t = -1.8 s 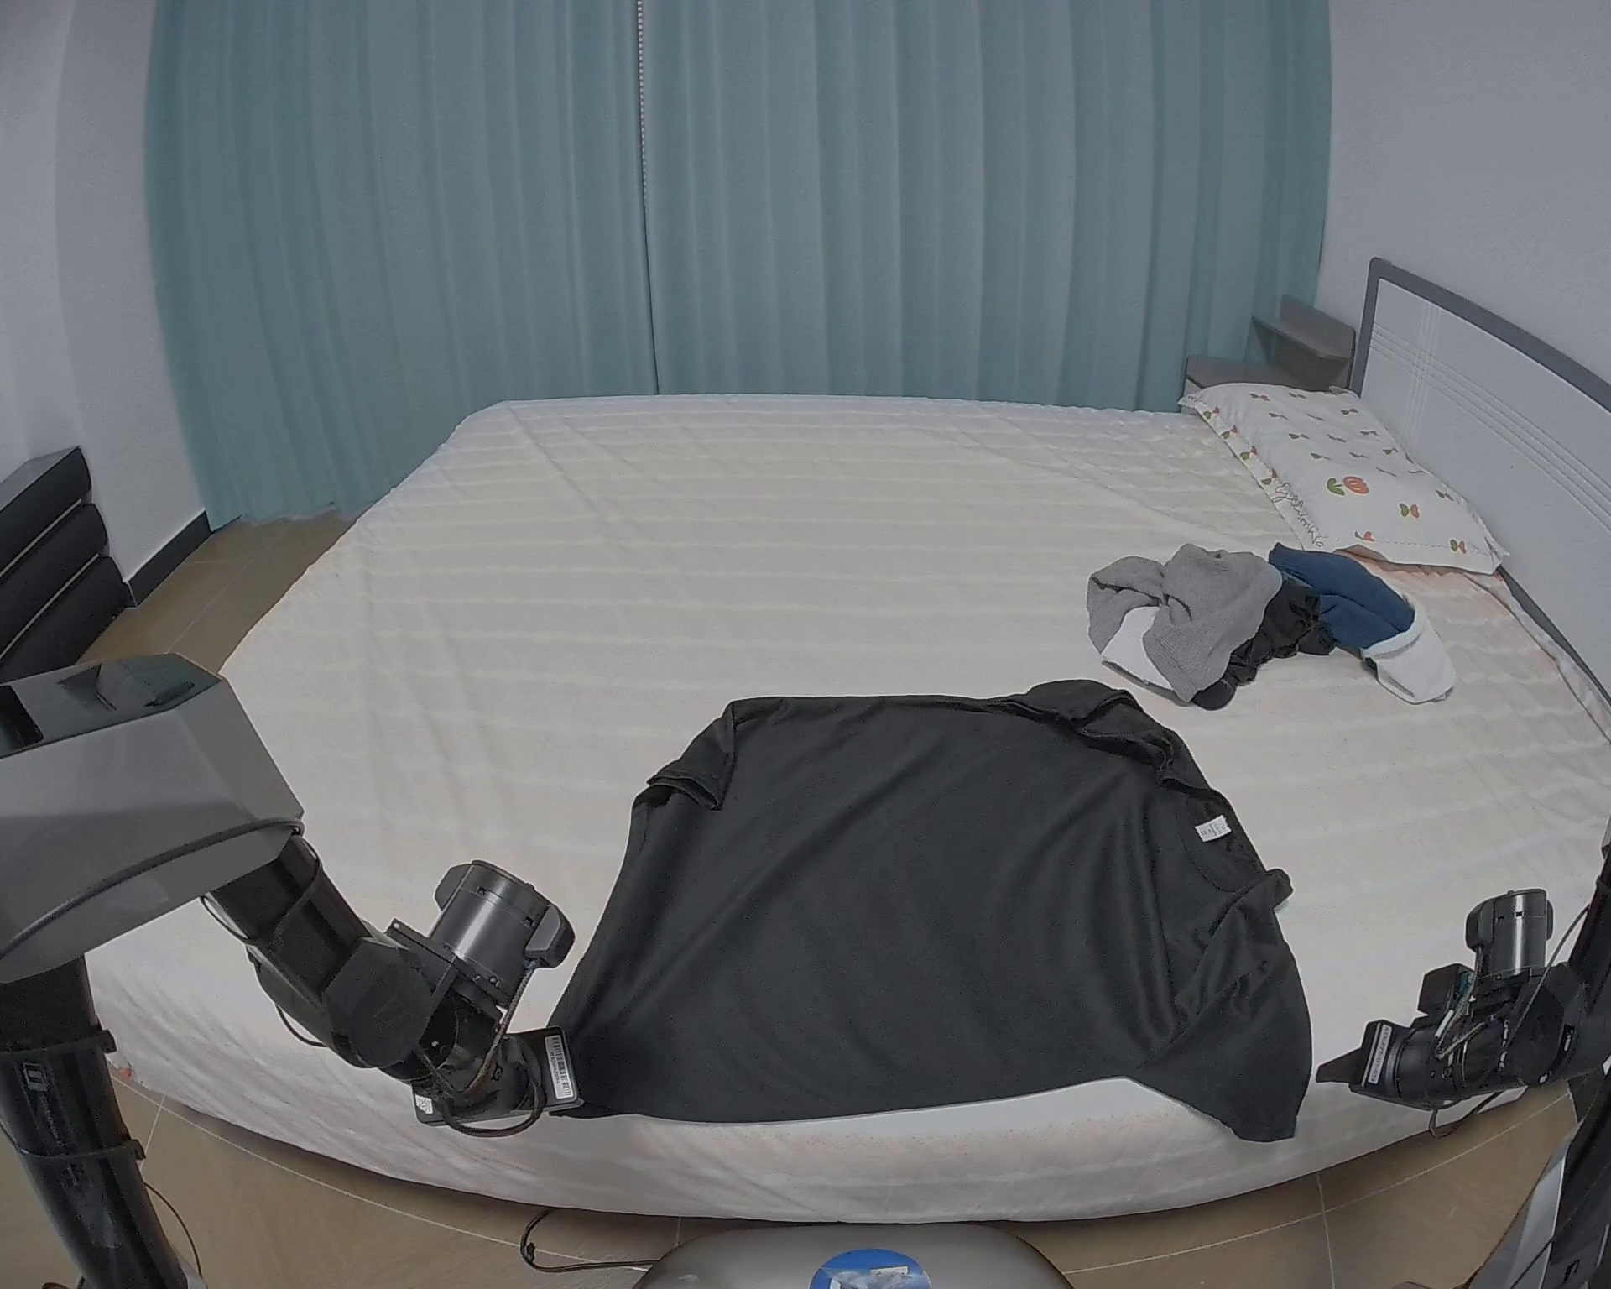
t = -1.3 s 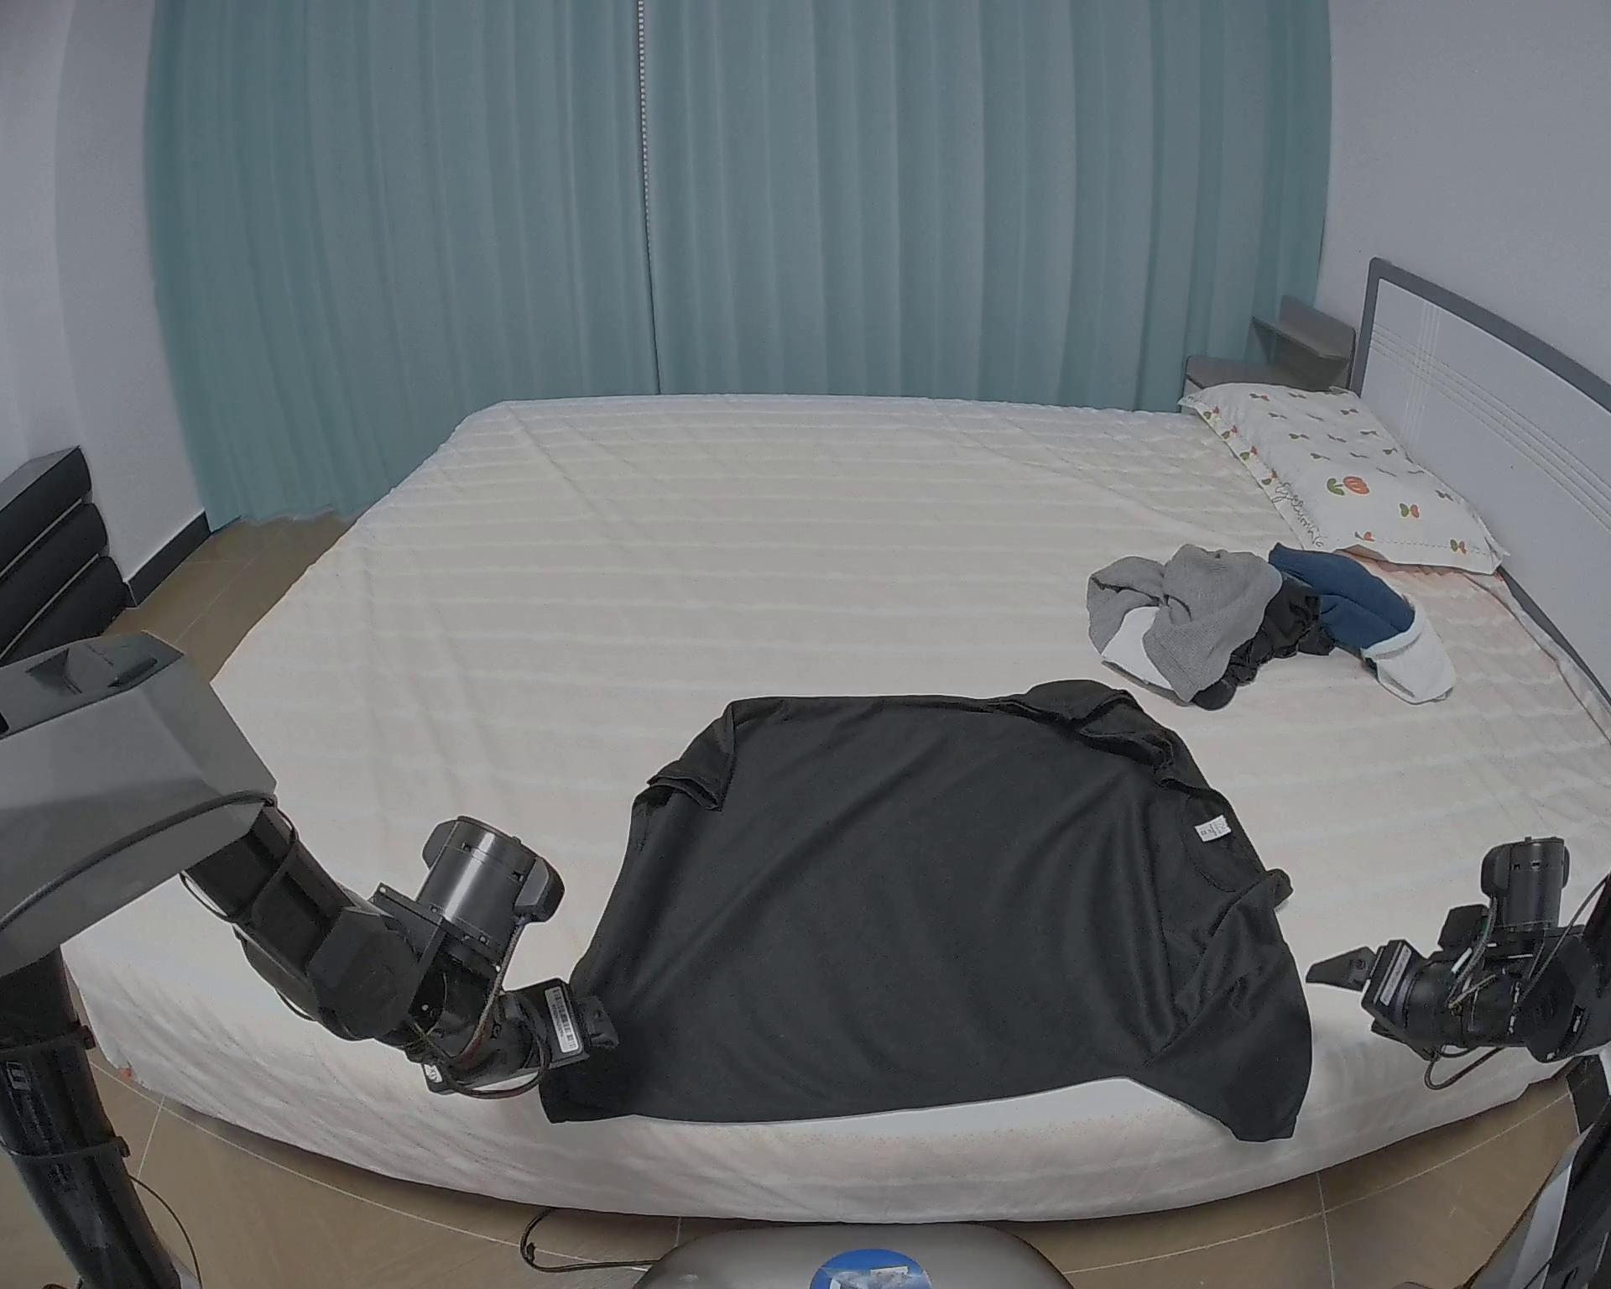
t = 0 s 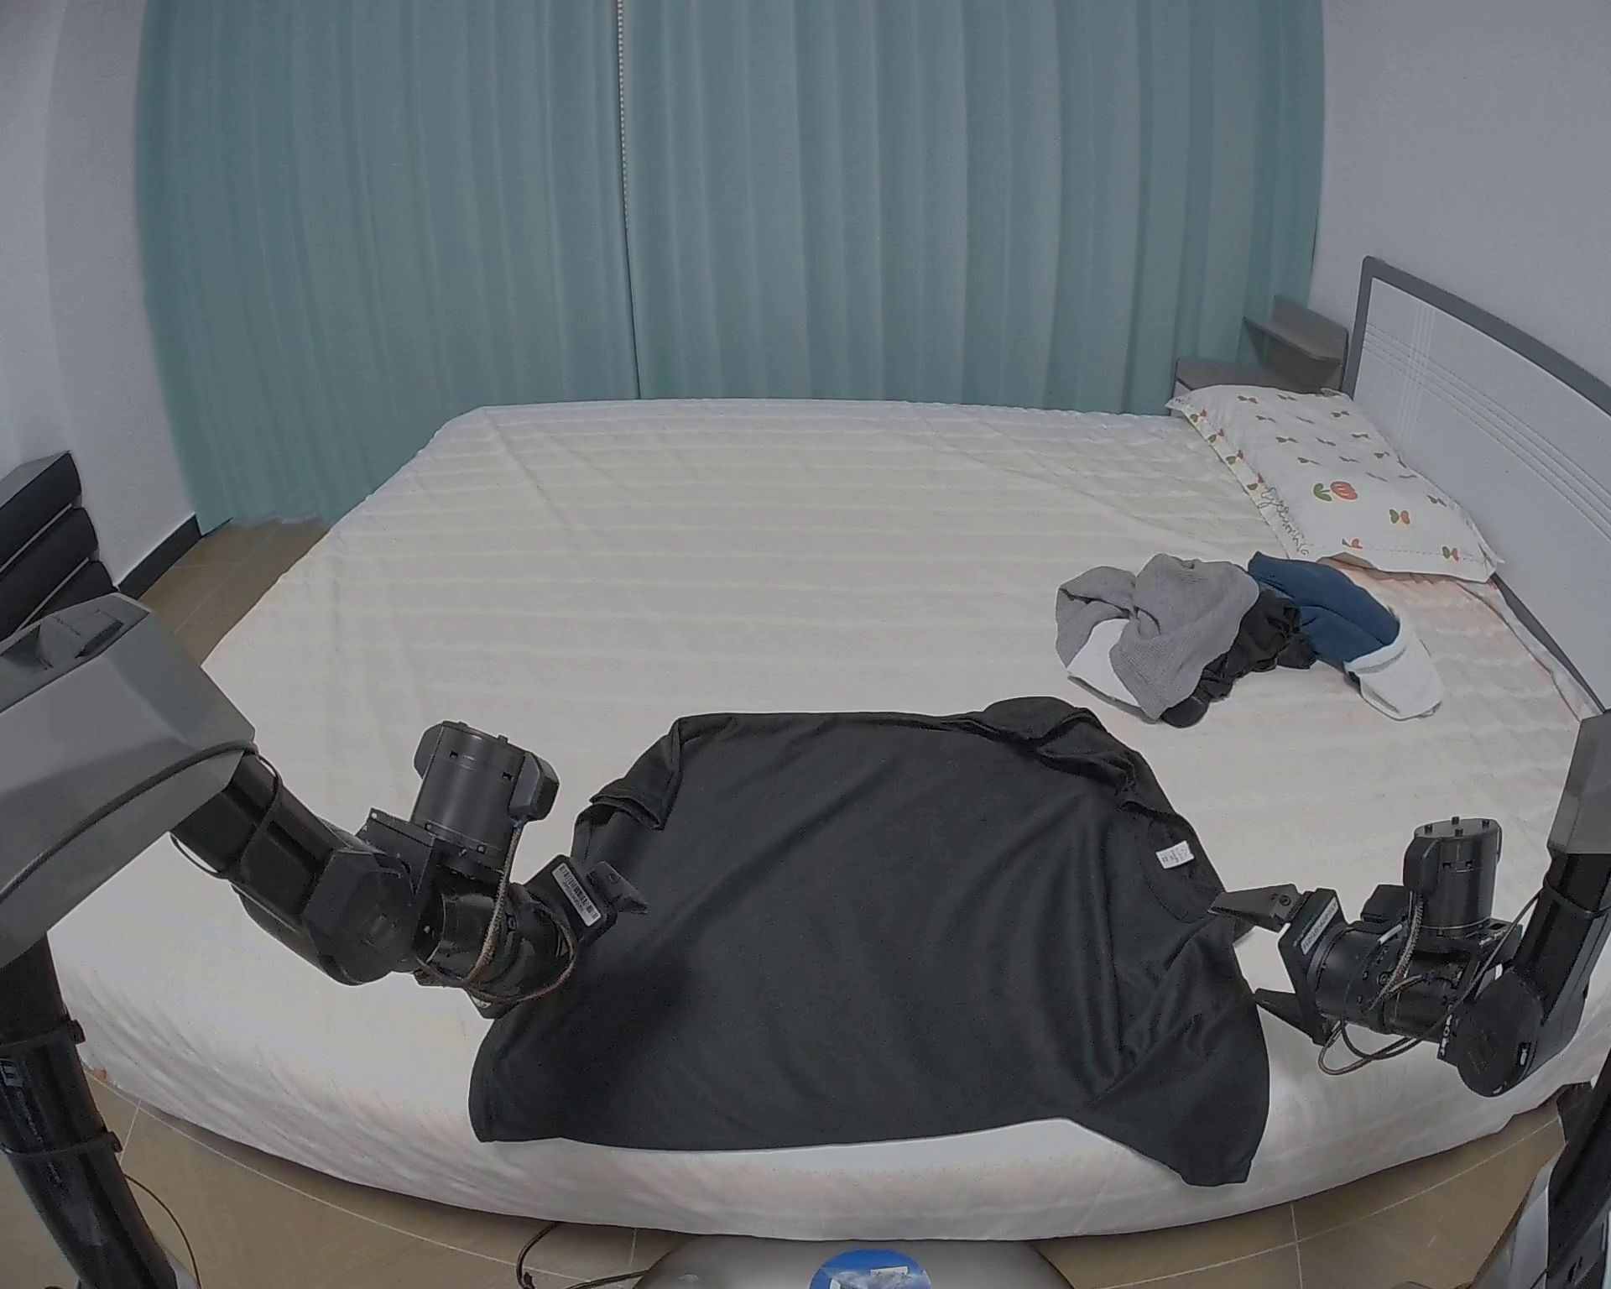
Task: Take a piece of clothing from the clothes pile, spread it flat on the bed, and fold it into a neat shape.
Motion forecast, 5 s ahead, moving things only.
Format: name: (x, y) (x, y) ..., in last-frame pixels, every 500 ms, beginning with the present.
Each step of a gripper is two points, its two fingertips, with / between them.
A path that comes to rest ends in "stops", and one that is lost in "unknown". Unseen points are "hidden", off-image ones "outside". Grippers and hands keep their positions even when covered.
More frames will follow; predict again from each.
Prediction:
black T-shirt: (883, 937) (883, 984) (883, 984) (883, 984) (878, 981) (872, 977) (871, 977) (871, 977) (863, 973) stops
robot's left gripper: (538, 985)/(634, 905) (568, 937)/(659, 855) (617, 874)/(703, 794) (632, 875)/(718, 807) (596, 779)/(663, 700) (542, 765)/(598, 684) (526, 779)/(578, 698) (543, 800)/(594, 736) (550, 749)/(553, 745) (527, 731)/(530, 727) (512, 732)/(515, 728)
robot's right gripper: (1221, 894)/(1259, 982) (1214, 887)/(1243, 979) (1206, 903)/(1228, 1000) (1199, 915)/(1222, 1011) stops

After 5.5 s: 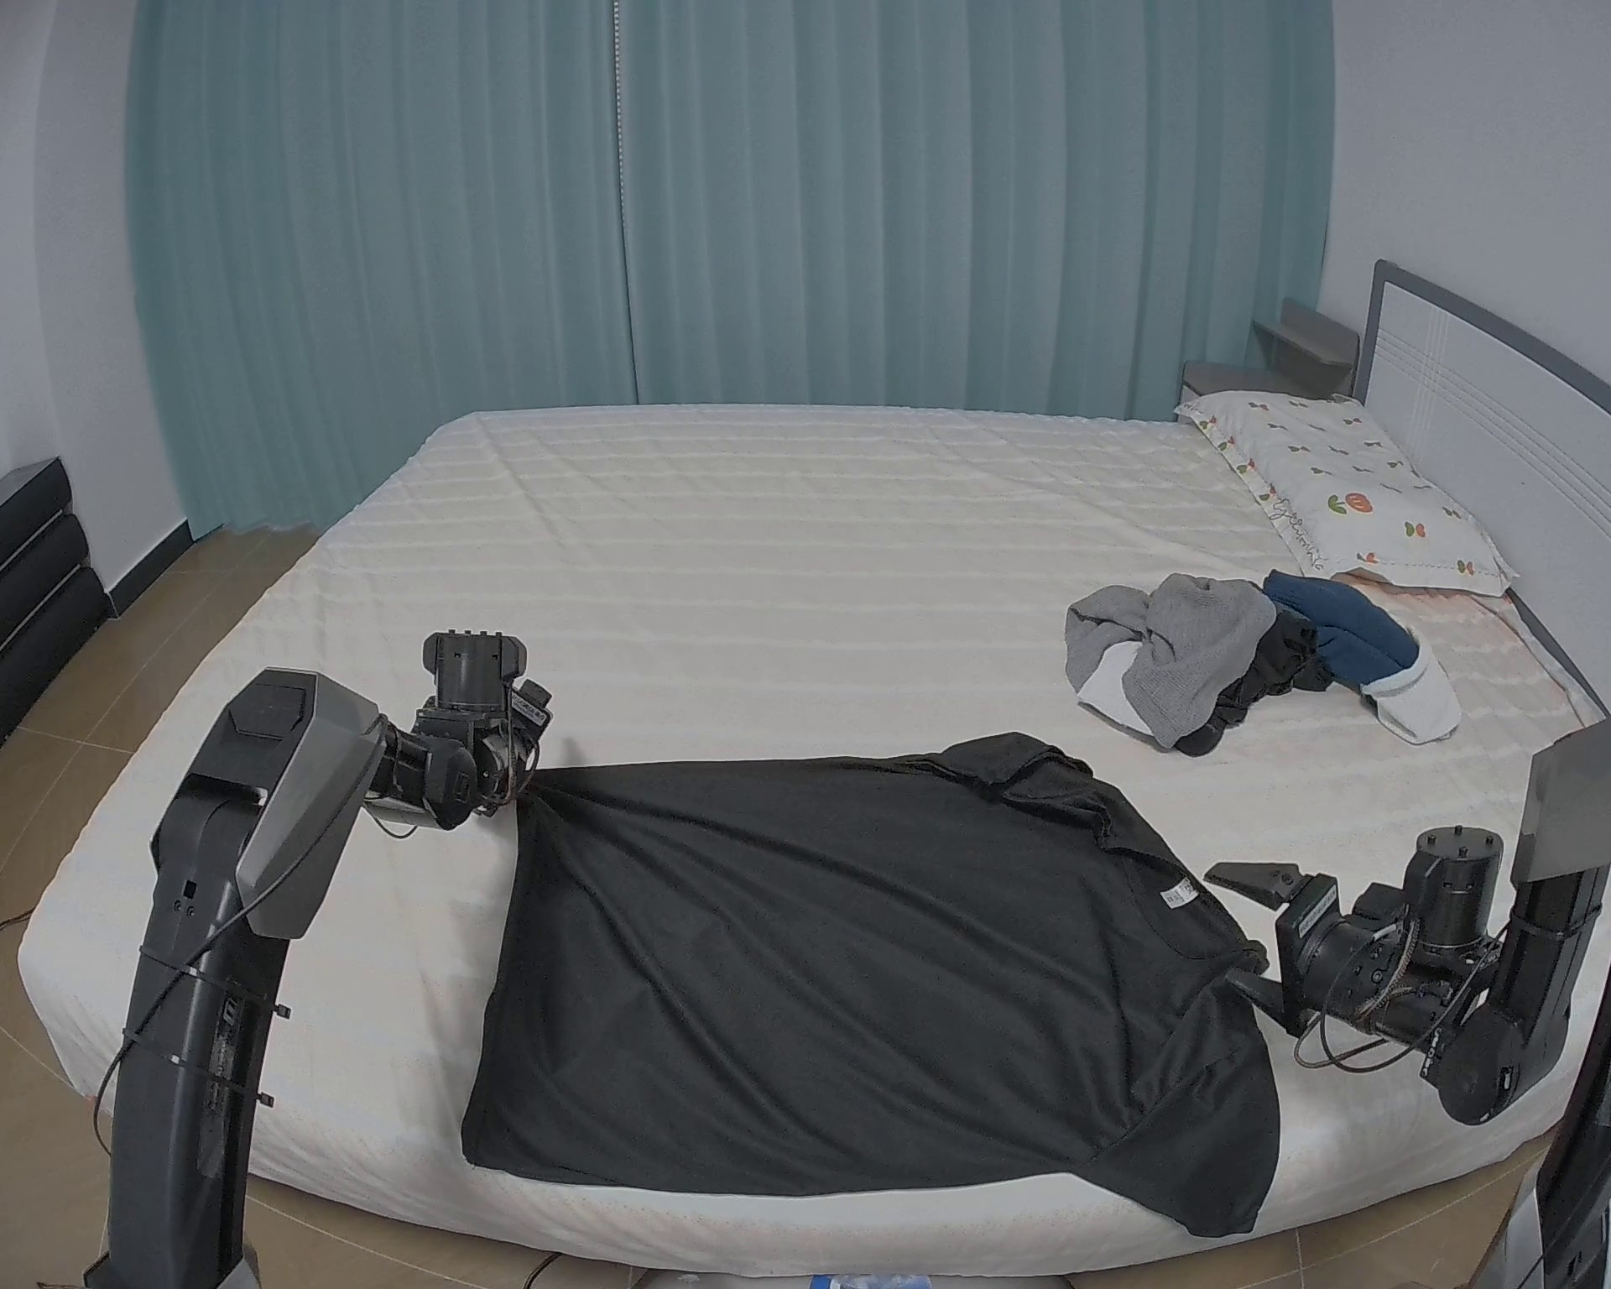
robot's left gripper: (490, 780)/(538, 701) (504, 768)/(538, 676) (505, 772)/(535, 676) (503, 774)/(532, 678) (501, 774)/(530, 678) (501, 774)/(531, 678) (501, 774)/(531, 678) (501, 774)/(531, 678) (503, 775)/(534, 679) (508, 791)/(550, 701) (514, 806)/(560, 719)
robot's right gripper: (1216, 864)/(1233, 964) (1149, 811)/(1196, 901) (1022, 699)/(1096, 772) (985, 702)/(1060, 766) (1029, 726)/(1034, 730) (1076, 683)/(1080, 686) (1069, 642)/(1135, 702) (1075, 738)/(1159, 766) (1087, 767)/(1173, 786) (1157, 757)/(1237, 782) (1174, 726)/(1248, 765)

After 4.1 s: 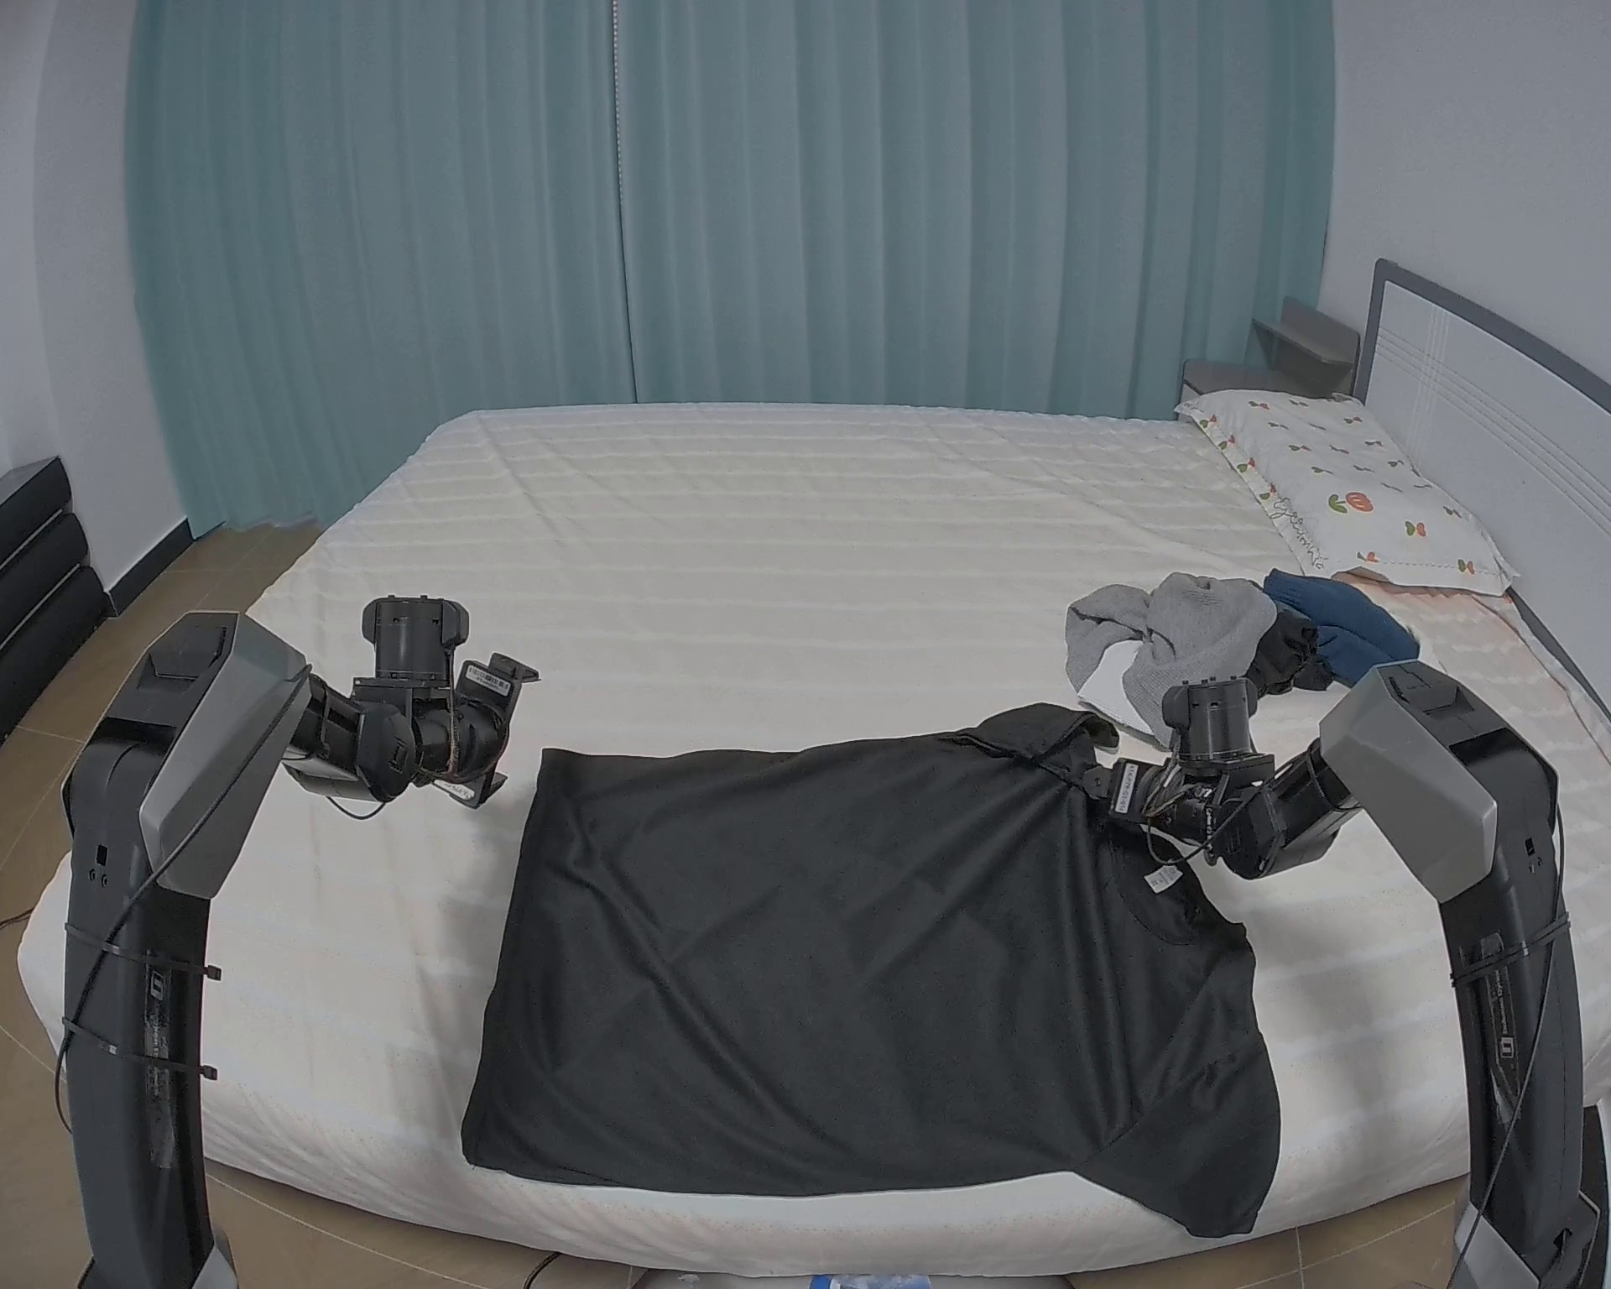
black T-shirt: (868, 964) (870, 963) (872, 962) (874, 962) (876, 962) (876, 962) (876, 952) (876, 929) (876, 916) stops
robot's left gripper: (503, 776)/(535, 681) (509, 796)/(554, 708) (514, 806)/(560, 719) (515, 806)/(560, 720) (514, 806)/(560, 720) (514, 813)/(560, 727) (514, 785)/(563, 691) (534, 830)/(596, 731) (500, 987)/(580, 906) (450, 1082)/(554, 1042) (499, 1081)/(548, 1062)
robot's right gripper: (1098, 767)/(1183, 787) (1167, 755)/(1246, 782) (1163, 731)/(1236, 770) (1136, 761)/(1186, 785) (1172, 744)/(1178, 747) (1146, 737)/(1218, 776) (1191, 786)/(1261, 838) (1232, 854)/(1289, 920) (1230, 895)/(1282, 964) (1232, 919)/(1284, 987) (1230, 937)/(1284, 1002)

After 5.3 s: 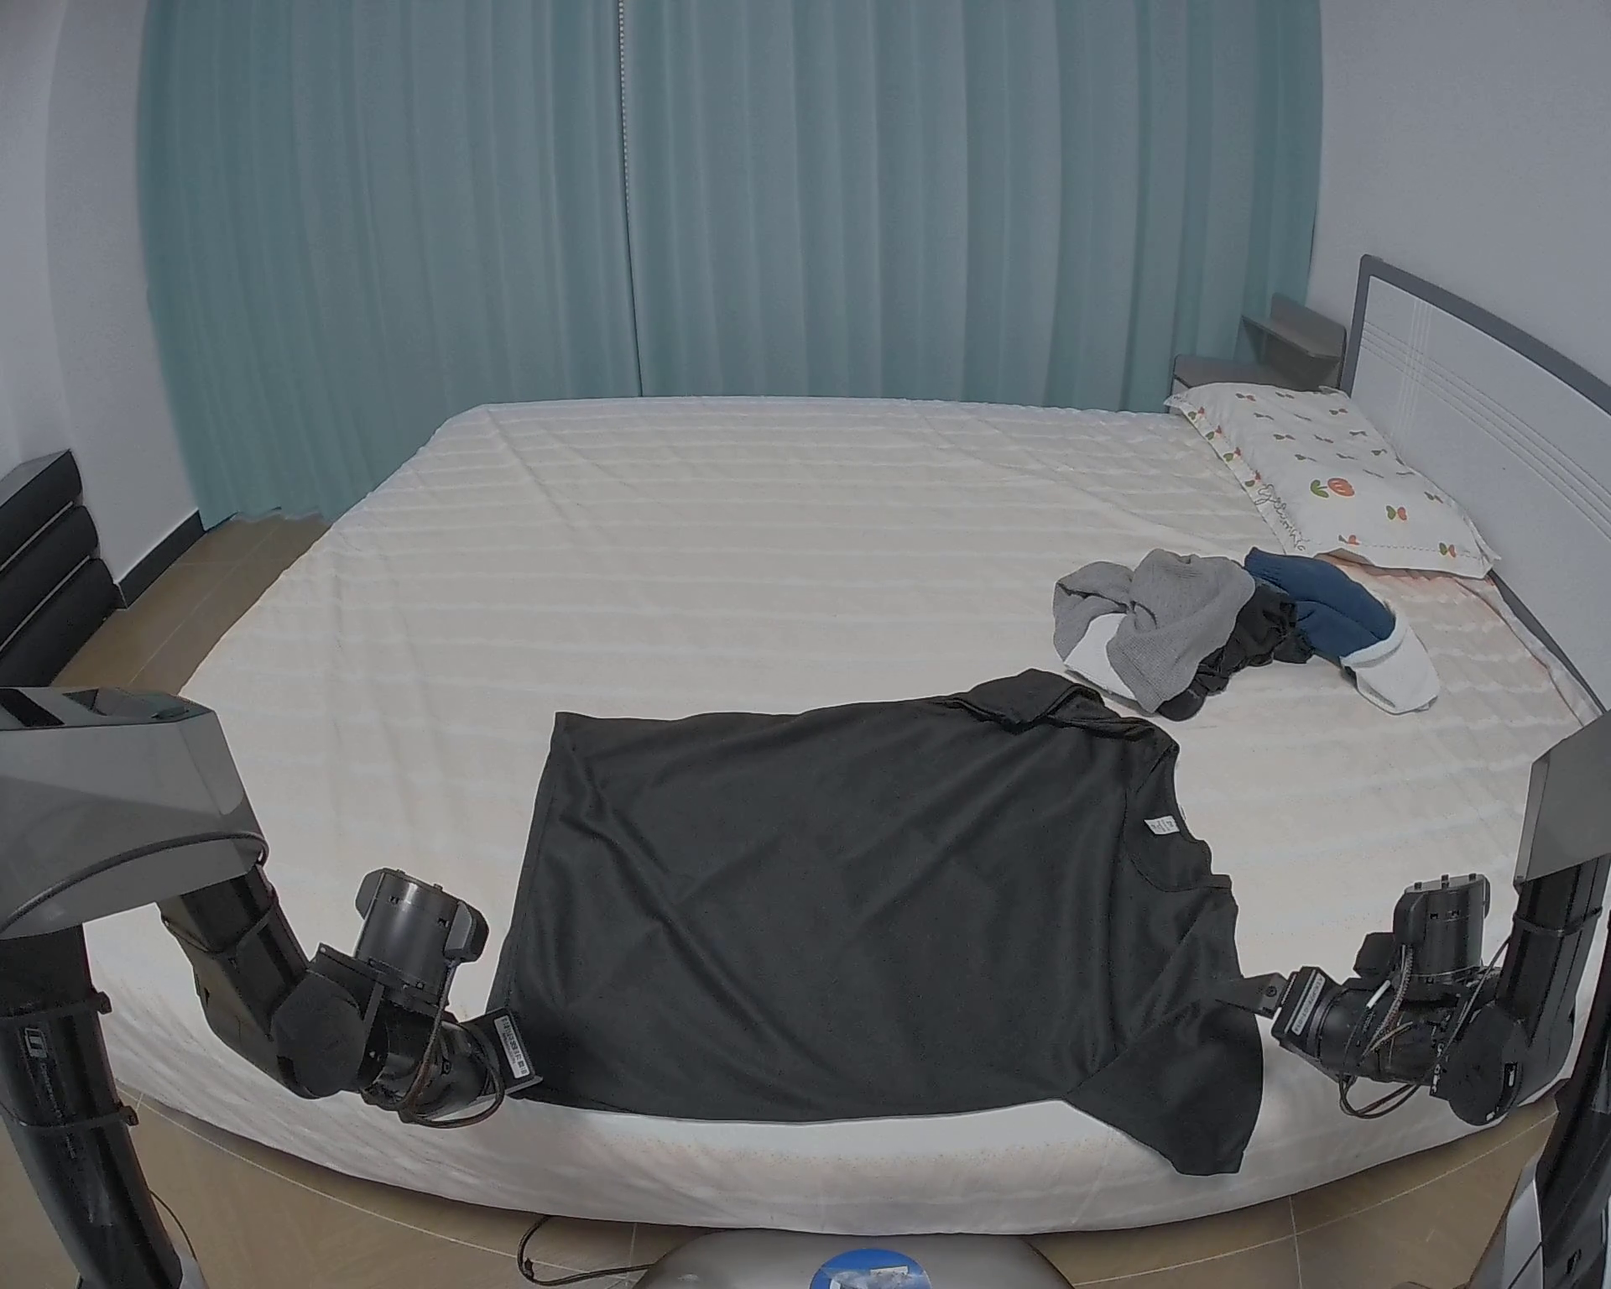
black T-shirt: (876, 914) (876, 910) (875, 907) (874, 904) (873, 894) (866, 880) (866, 879) (866, 879) (866, 879) (878, 893) (875, 911)
robot's left gripper: (510, 1080)/(515, 1078) (497, 1086)/(503, 1084) (478, 1045)/(484, 1043) (479, 1040)/(485, 1038) (479, 1020)/(485, 1017) (484, 993)/(489, 990) (487, 995)/(492, 992) (487, 995)/(493, 992) (486, 996)/(491, 992) (478, 1012)/(483, 1009) (447, 1072)/(453, 1070)
robot's right gripper: (1221, 983)/(1286, 1030) (1246, 1021)/(1254, 1026) (1248, 1015)/(1252, 1018) (1190, 1006)/(1254, 1043) (1220, 964)/(1224, 966) (1217, 888)/(1220, 891) (1188, 872)/(1248, 916) (1195, 933)/(1256, 970) (1191, 989)/(1208, 997) (1254, 1056)/(1258, 1057) (1265, 1129)/(1270, 1130)

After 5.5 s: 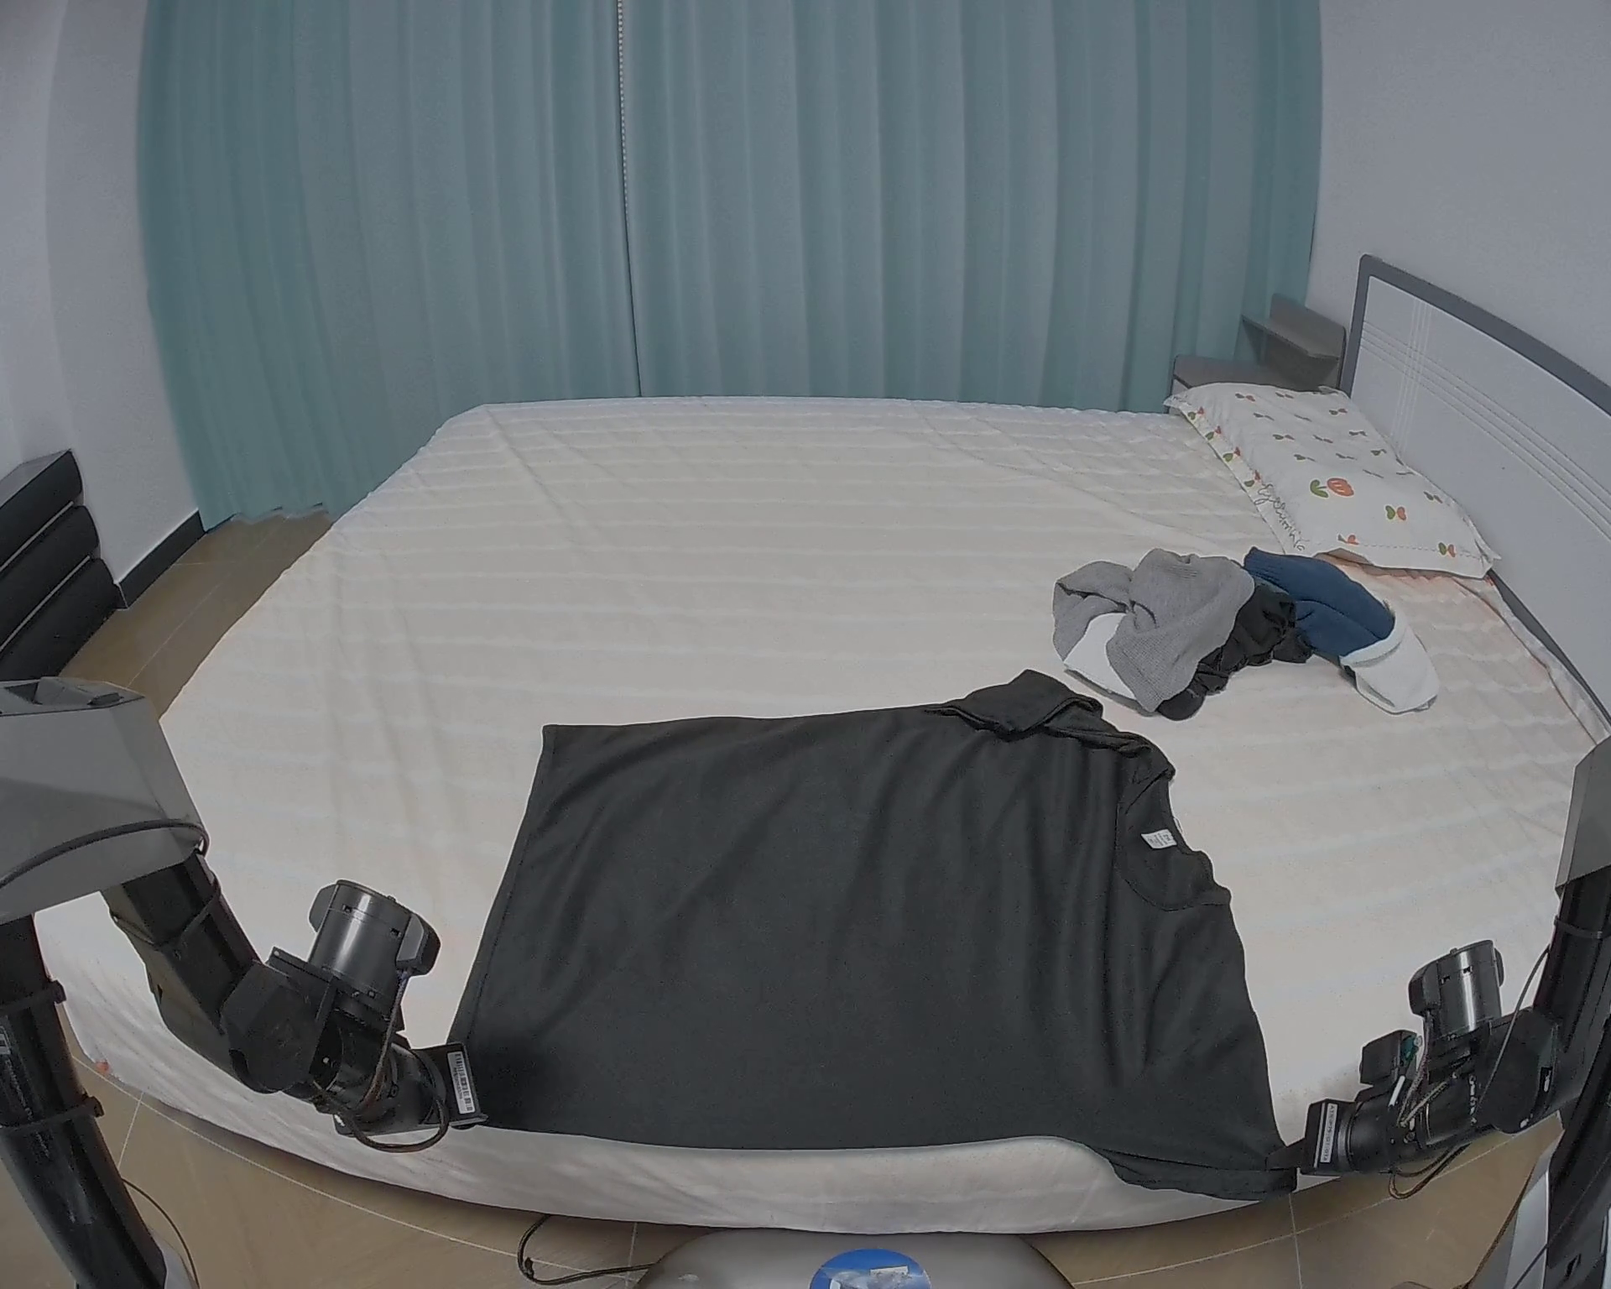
black T-shirt: (871, 932) (871, 932) (871, 932) (908, 935) (932, 970) (933, 995) stops
robot's left gripper: (447, 1110)/(453, 1109) (401, 1097)/(513, 1076) (414, 1037)/(516, 991) (411, 1027)/(510, 977) (437, 1026)/(532, 965) (466, 1027)/(557, 958) (478, 1041)/(568, 972) stops
robot's right gripper: (1276, 1153)/(1281, 1154) (1246, 1065)/(1316, 1092) (1225, 969)/(1285, 1018) (1211, 940)/(1273, 987) (1188, 860)/(1256, 910) (1103, 770)/(1180, 823) (1046, 748)/(1127, 798) (1036, 711)/(1114, 760) (1051, 611)/(1115, 665) (1092, 637)/(1160, 685) (1074, 727)/(1145, 775)

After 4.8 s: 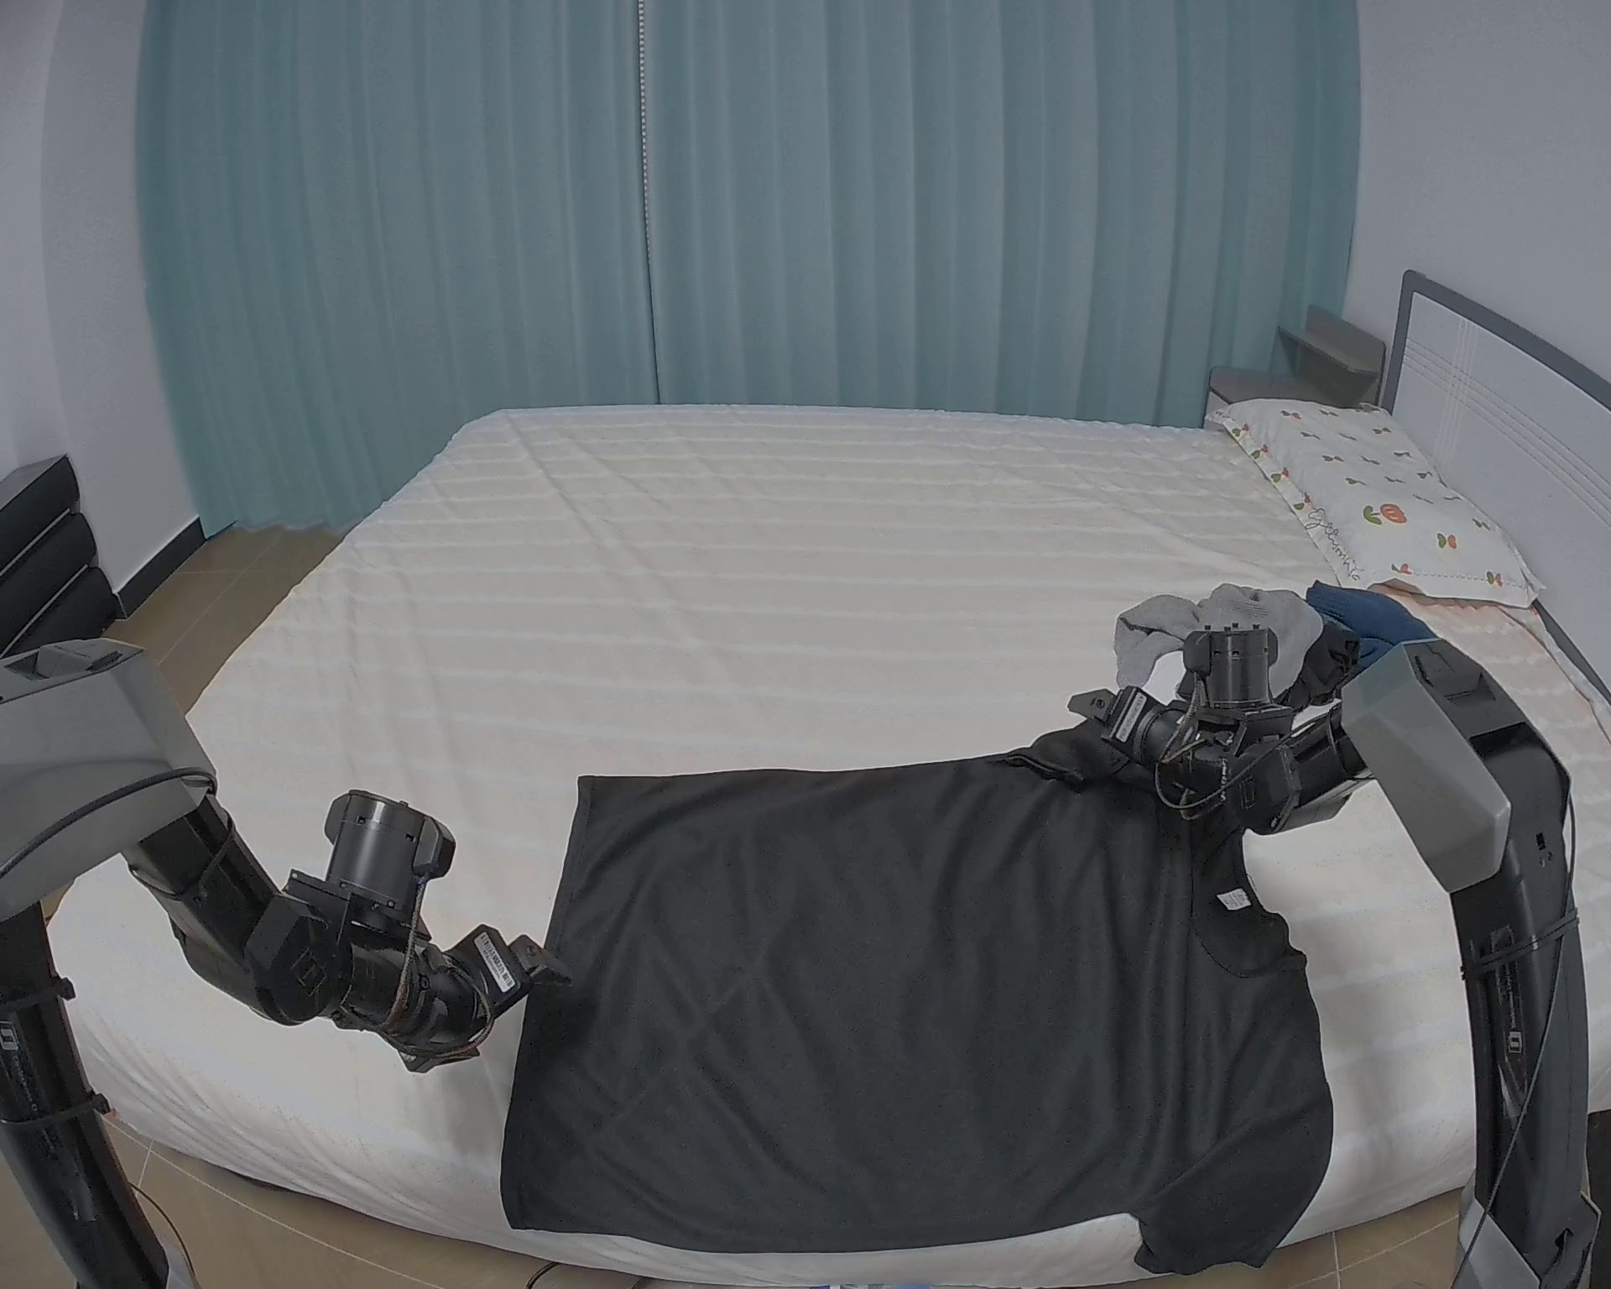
black T-shirt: (929, 1005) (929, 1005) (930, 1002) (931, 999) (931, 999) (930, 986) (923, 932) (906, 924) (889, 916) stops
robot's left gripper: (477, 1048)/(566, 980) (478, 1051)/(567, 984) (479, 1055)/(569, 989) (478, 1055)/(568, 989) (480, 1056)/(569, 990) (482, 1067)/(573, 1001) (496, 1085)/(589, 1020) (508, 1092)/(602, 1027) (476, 1100)/(580, 1066) (468, 1070)/(565, 1059) (471, 1087)/(568, 1078)
robot's right gripper: (1083, 693)/(1152, 741) (1063, 729)/(1134, 776) (1095, 665)/(1157, 724) (1161, 681)/(1219, 738) (1177, 707)/(1238, 766) (1197, 787)/(1259, 849) (1223, 896)/(1270, 960) (1218, 956)/(1262, 1024) stops

